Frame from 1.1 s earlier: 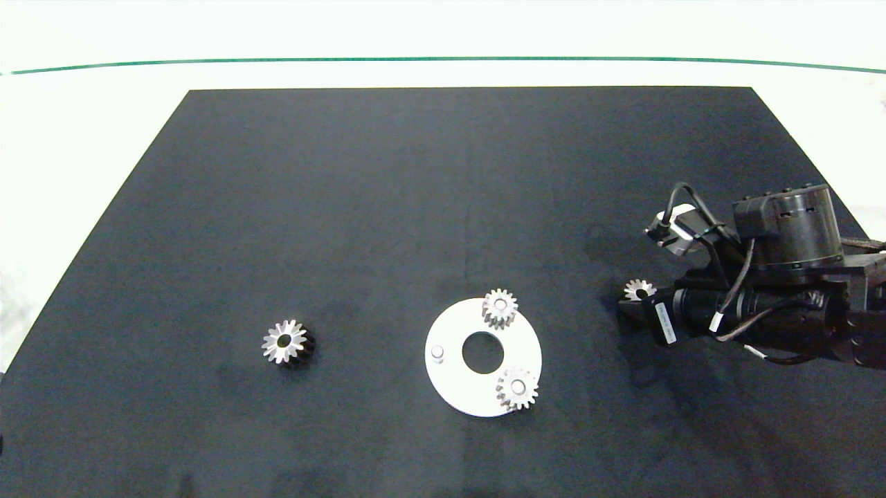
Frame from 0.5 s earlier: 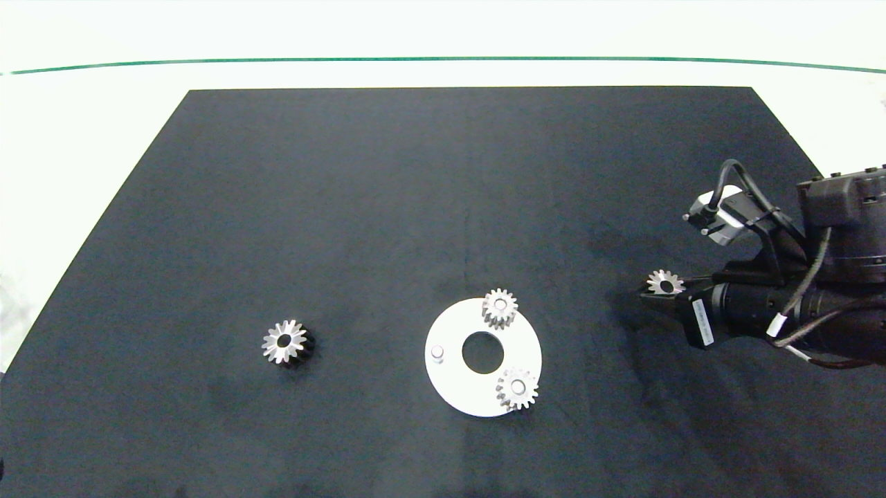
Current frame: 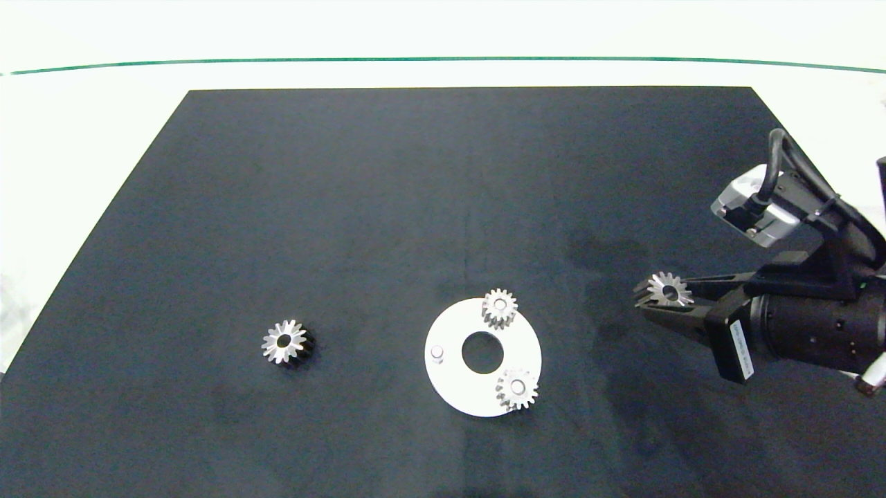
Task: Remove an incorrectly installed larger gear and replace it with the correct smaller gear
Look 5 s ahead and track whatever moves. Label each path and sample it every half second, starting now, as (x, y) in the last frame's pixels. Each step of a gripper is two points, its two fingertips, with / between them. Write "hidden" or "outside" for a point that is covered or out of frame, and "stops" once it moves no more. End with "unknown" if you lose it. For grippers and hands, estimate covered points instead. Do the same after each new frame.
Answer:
small silver gear: (667, 292) (608, 284) (518, 293) (472, 308) (455, 325) (439, 342) (438, 344) (438, 350) (439, 355) stops
robot's right gripper: (655, 296)/(666, 288) (600, 287)/(610, 278) (507, 292)/(517, 282) (446, 326)/(455, 314) (437, 339)/(446, 327) (431, 346)/(439, 334) (432, 348)/(441, 336) (431, 355)/(439, 343) (412, 392)/(460, 317) (414, 386)/(465, 312) (476, 334)/(547, 272)

